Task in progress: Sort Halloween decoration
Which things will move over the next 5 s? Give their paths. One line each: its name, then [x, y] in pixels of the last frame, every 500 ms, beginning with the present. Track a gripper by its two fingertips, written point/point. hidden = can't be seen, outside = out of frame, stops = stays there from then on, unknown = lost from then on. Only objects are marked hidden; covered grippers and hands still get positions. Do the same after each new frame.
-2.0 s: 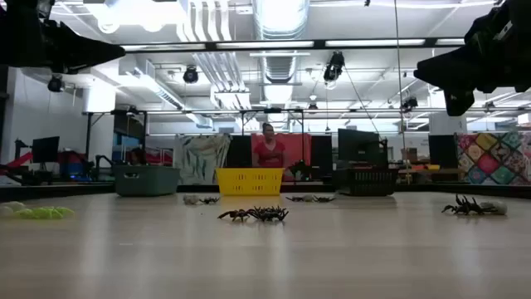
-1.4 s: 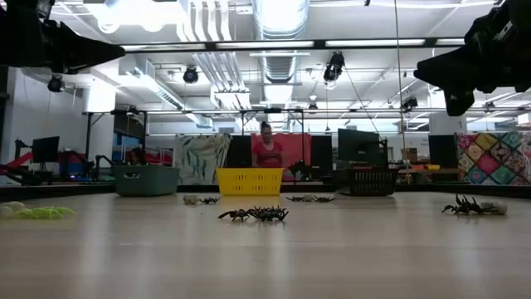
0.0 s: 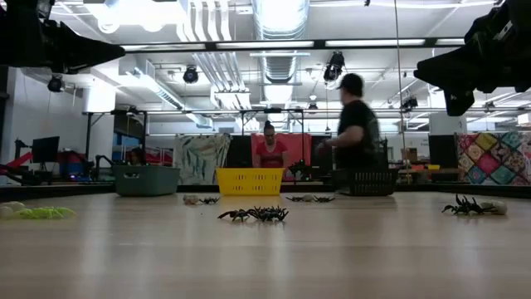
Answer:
green toy spider: [460, 207] [460, 207] [460, 207] [460, 207] [460, 207] [460, 207] [460, 207] [460, 207] [460, 207] [454, 206] [439, 205]
robot's left gripper: [123, 51]/[123, 51] [117, 15]/[115, 11] outside [144, 20]/[142, 16] [151, 37]/[150, 34] [150, 29]/[149, 26] [151, 22]/[150, 20] [158, 23]/[157, 20] [165, 20]/[164, 18] stops
robot's right gripper: [416, 85]/[413, 89] [414, 66]/[411, 72] [404, 57]/[402, 63] [385, 91]/[386, 95] [394, 124]/[396, 128] [479, 163]/[482, 163] [467, 179]/[475, 180] [470, 190]/[477, 190] [467, 207]/[472, 206] [450, 210]/[450, 210] [432, 188]/[432, 188]

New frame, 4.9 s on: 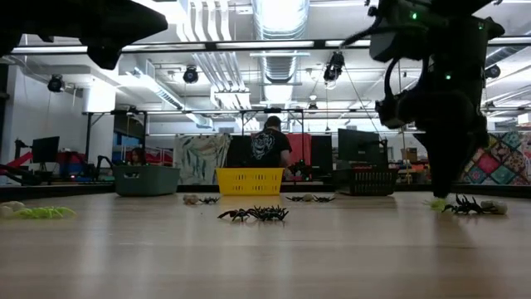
green toy spider: [439, 204] [437, 207] [437, 207] [437, 207] [437, 206] [423, 198] [368, 169] [313, 140] [263, 134] [242, 152] hidden
robot's left gripper: [166, 22]/[165, 19] [165, 20]/[165, 16] [164, 13]/[163, 8] [164, 3]/outside [164, 3]/outside [164, 3]/outside [164, 4]/outside outside outside stops
robot's right gripper: [439, 197]/[439, 197] [410, 153]/[410, 153] [436, 171]/[436, 171] [442, 184]/[438, 184] [442, 209]/[430, 204] [434, 215]/[433, 214] [393, 153]/[393, 153] [309, 108]/[309, 108] [260, 135]/[260, 135] [241, 152]/[241, 152] [242, 162]/[244, 163]

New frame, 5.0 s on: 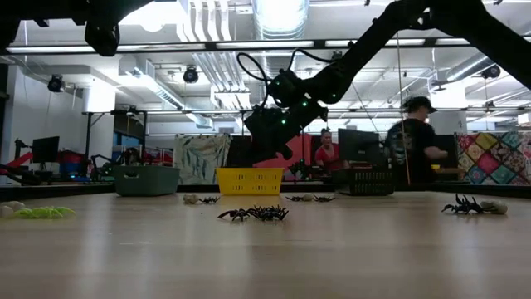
robot's left gripper: outside outside [163, 14]/[162, 10] [175, 61]/[175, 56] [147, 134]/[147, 134] [156, 158]/[156, 158] [178, 162]/[173, 163] [192, 169]/[186, 173] [193, 177]/[187, 181] [190, 183]/[185, 187] [194, 199]/[190, 204]
robot's right gripper: [242, 162]/[244, 163] [241, 132]/[245, 136] [265, 73]/[266, 78] [333, 64]/[331, 70] [372, 113]/[371, 118] [356, 101]/[356, 106] [352, 97]/[351, 103] stops

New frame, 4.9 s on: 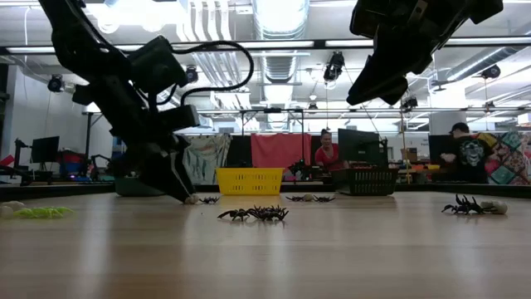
small beige skull: [190, 199] [190, 199] [189, 189] [182, 145] [159, 136] hidden hidden hidden hidden hidden hidden
robot's left gripper: [193, 198]/[188, 203] [190, 199]/[188, 202] [187, 195]/[187, 195] [184, 131]/[184, 131] [155, 147]/[155, 147] [147, 167]/[147, 167] [159, 147]/[163, 147] [189, 98]/[190, 94] [191, 75]/[193, 71] [199, 80]/[201, 77] [199, 81]/[201, 78]
robot's right gripper: [351, 96]/[349, 101] [350, 96]/[349, 101] [350, 95]/[348, 100] [346, 91]/[345, 96] [346, 90]/[344, 96] [345, 90]/[344, 96] [345, 89]/[344, 96] [361, 93]/[361, 102] [447, 162]/[449, 164] [459, 187]/[460, 186] [453, 199]/[454, 197]

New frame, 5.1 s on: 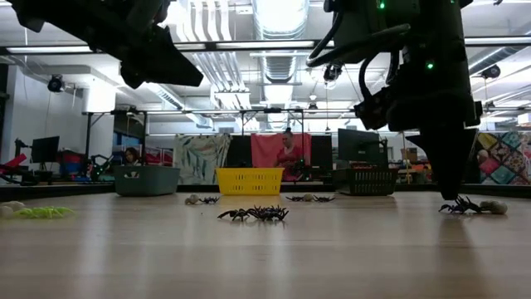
black toy spider: [469, 205] [468, 205] [467, 205] [466, 205] [465, 206] [462, 197] [455, 169] [441, 206] stops
black toy spider: [456, 208] [454, 208] [452, 208] [451, 209] [450, 209] [448, 200] [441, 175] [417, 208] stops
robot's right gripper: [454, 201]/[454, 200] [442, 202]/[442, 201] [447, 153]/[447, 153] [487, 192]/[472, 190] [482, 219]/[461, 211] [463, 212]/[462, 212] [451, 171]/[451, 171] [449, 194]/[443, 193] [442, 194]/[440, 193] [451, 207]/[438, 203] [443, 218]/[439, 216]

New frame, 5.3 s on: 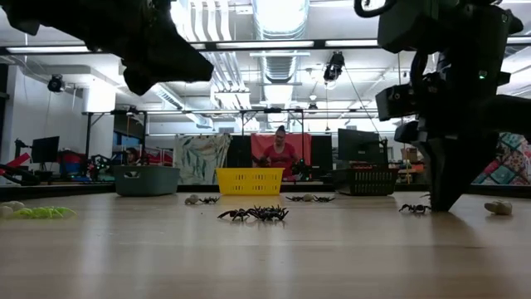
black toy spider: [438, 204] [412, 149] [392, 142] [373, 134] [344, 103] [343, 125] [353, 168] hidden hidden hidden hidden
robot's left gripper: [210, 74]/[212, 68] [220, 55]/[222, 48] [223, 59]/[225, 51] [223, 59]/[225, 51] [223, 57]/[225, 49] [209, 51]/[208, 42] [205, 39]/[206, 27] [203, 41]/[206, 27] [209, 47]/[212, 34] [163, 122]/[167, 114] [159, 119]/[156, 112]
robot's right gripper: [443, 211]/[443, 211] [409, 151]/[409, 151] [378, 137]/[378, 138] [370, 135]/[370, 135] [339, 104]/[339, 104] [341, 128]/[341, 128] [353, 174]/[353, 174] [348, 159]/[354, 160] [328, 104]/[333, 109] [332, 83]/[339, 91] [408, 91]/[407, 99]

